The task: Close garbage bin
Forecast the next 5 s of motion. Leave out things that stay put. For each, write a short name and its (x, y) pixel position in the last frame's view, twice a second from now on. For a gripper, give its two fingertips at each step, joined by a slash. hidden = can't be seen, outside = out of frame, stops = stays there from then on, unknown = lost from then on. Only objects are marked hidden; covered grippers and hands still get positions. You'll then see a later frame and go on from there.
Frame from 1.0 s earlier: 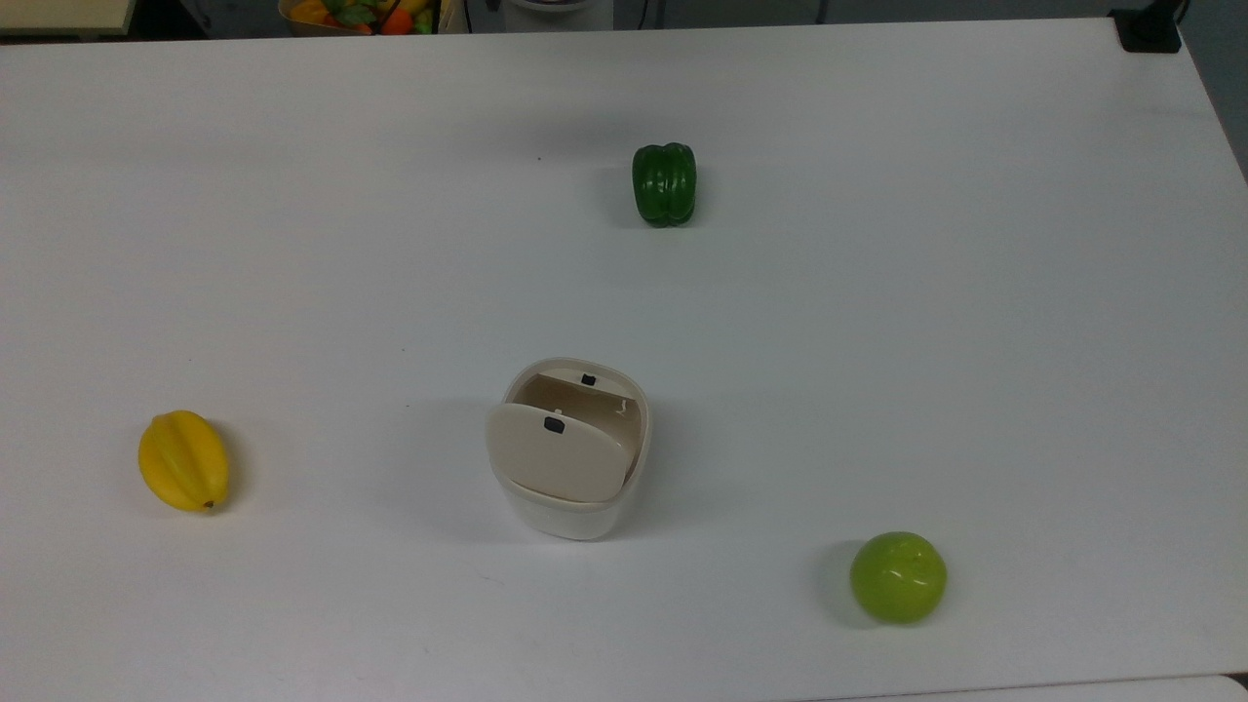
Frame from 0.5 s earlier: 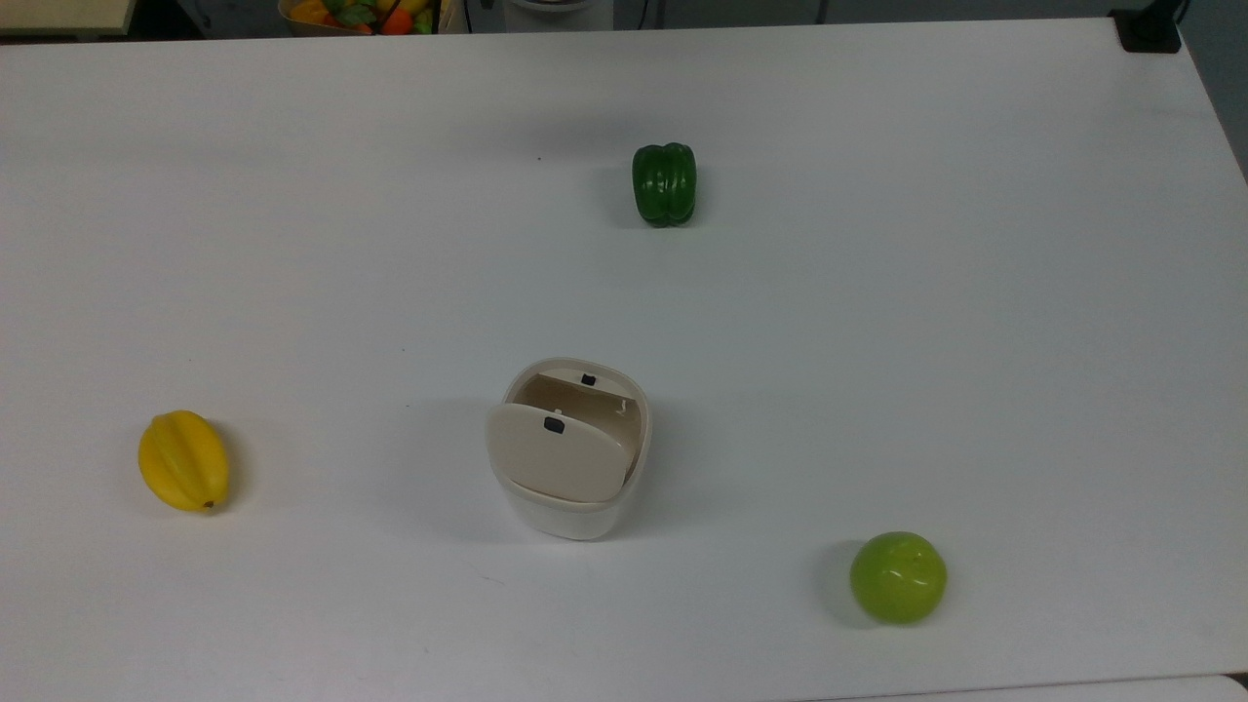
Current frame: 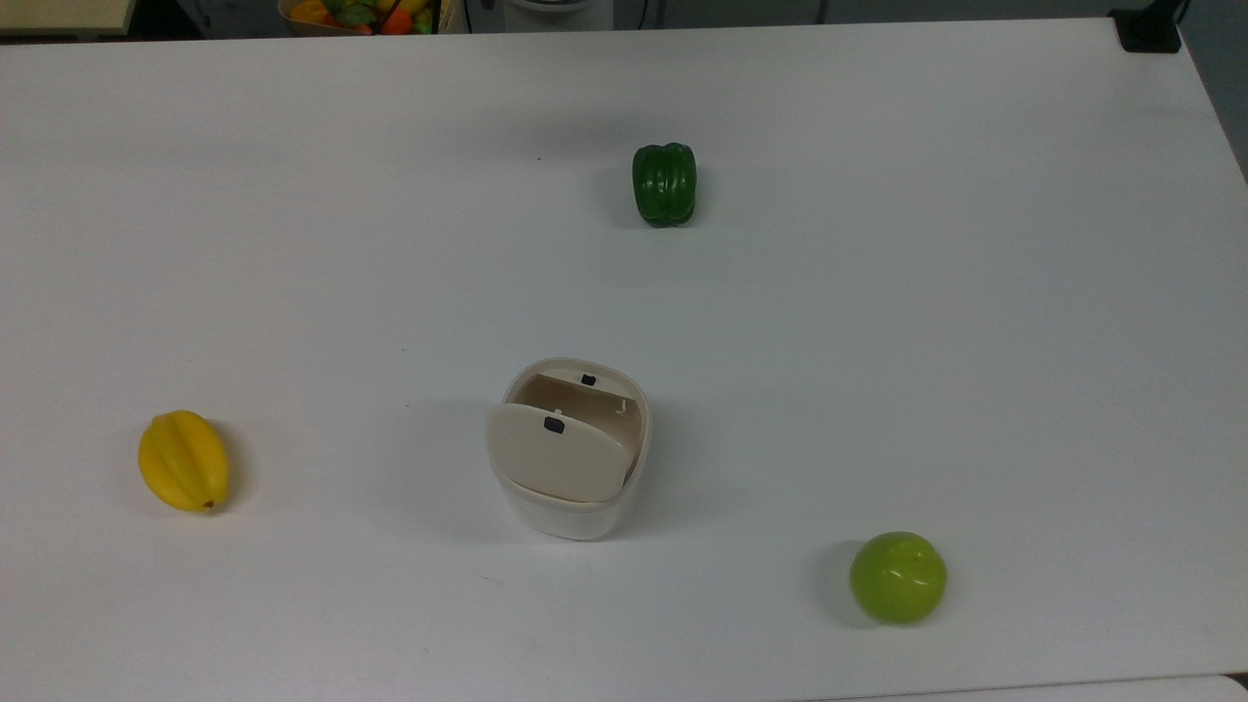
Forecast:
gripper: outside/(487, 3) (433, 26)/(465, 27) (423, 85)/(431, 85) (432, 235)/(434, 235) (468, 378)/(469, 378) (483, 409)/(484, 409) (506, 427)/(507, 427) (526, 421)/(527, 421) (540, 404)/(541, 404) (548, 407)/(549, 407) (563, 407)/(564, 407)

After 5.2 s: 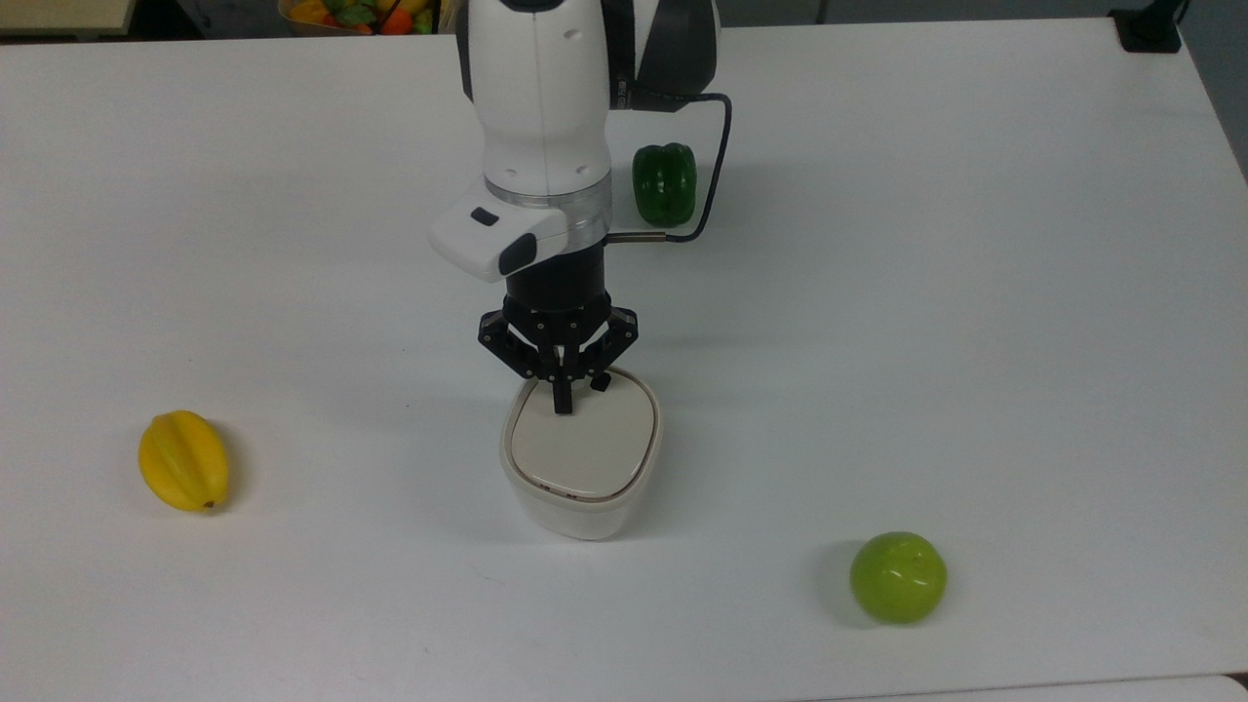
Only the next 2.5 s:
gripper: (564, 408)/(565, 408) (566, 410)/(567, 410) (544, 406)/(545, 406) (505, 271)/(522, 272) (466, 96)/(517, 100) (444, 5)/(543, 13)

